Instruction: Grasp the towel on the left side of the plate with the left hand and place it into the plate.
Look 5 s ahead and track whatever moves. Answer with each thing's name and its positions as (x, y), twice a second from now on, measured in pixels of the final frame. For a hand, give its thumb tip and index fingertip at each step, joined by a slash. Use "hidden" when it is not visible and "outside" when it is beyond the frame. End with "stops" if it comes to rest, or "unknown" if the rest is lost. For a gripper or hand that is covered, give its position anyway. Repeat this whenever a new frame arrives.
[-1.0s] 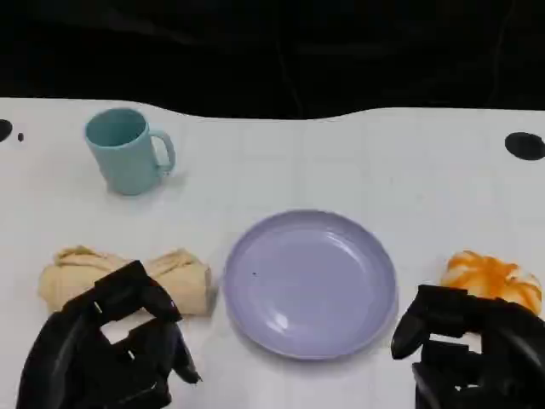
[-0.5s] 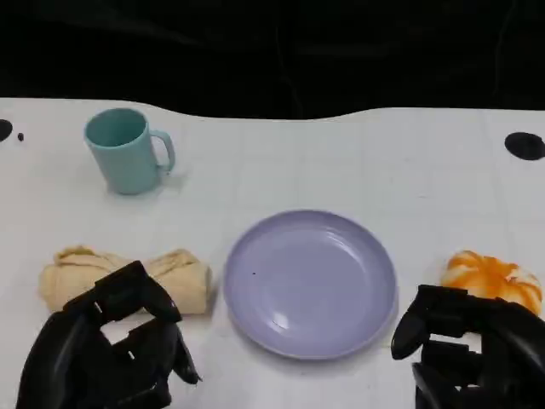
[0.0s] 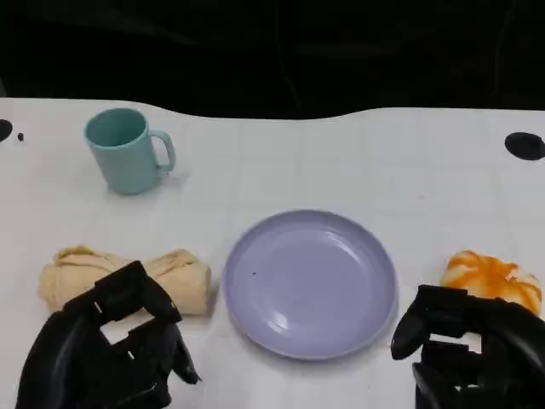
rolled beige towel: (125, 284) (125, 284) (125, 284) (125, 284) (128, 283) (133, 281) (138, 280) (150, 255) (223, 236) (274, 250) (276, 291)
left robot hand: (199, 381)/(180, 319) (202, 365)/(186, 300) (192, 339)/(172, 245) (177, 328)/(173, 217) (165, 324)/(173, 222) (156, 318)/(166, 238) (147, 312)/(159, 254) (159, 286)/(166, 231) (232, 268)/(240, 209) (278, 276)/(291, 227) (288, 295)/(305, 219)
right robot hand: (415, 366)/(395, 357) (413, 366)/(393, 359) (408, 367)/(388, 360) (409, 367)/(389, 361) (412, 369)/(391, 363) (412, 373)/(392, 367) (413, 377)/(392, 371) (412, 380)/(391, 373) (411, 380)/(391, 374) (409, 382)/(388, 376) (407, 383)/(387, 377)

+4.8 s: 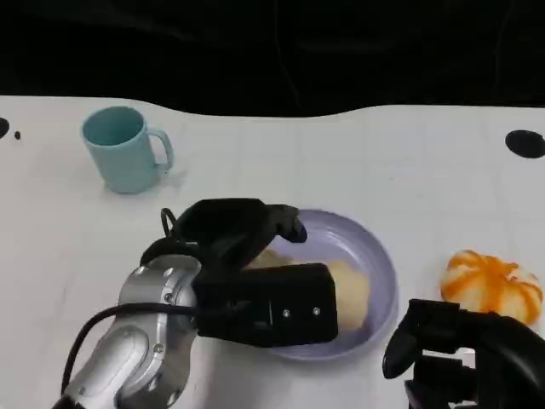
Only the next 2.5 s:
rolled beige towel: (281, 287) (269, 297) stops
left robot hand: (290, 290)/(303, 239) (285, 302)/(307, 189) (258, 315)/(282, 197) (231, 327)/(257, 205) (210, 349)/(226, 239) (195, 376)/(192, 292)

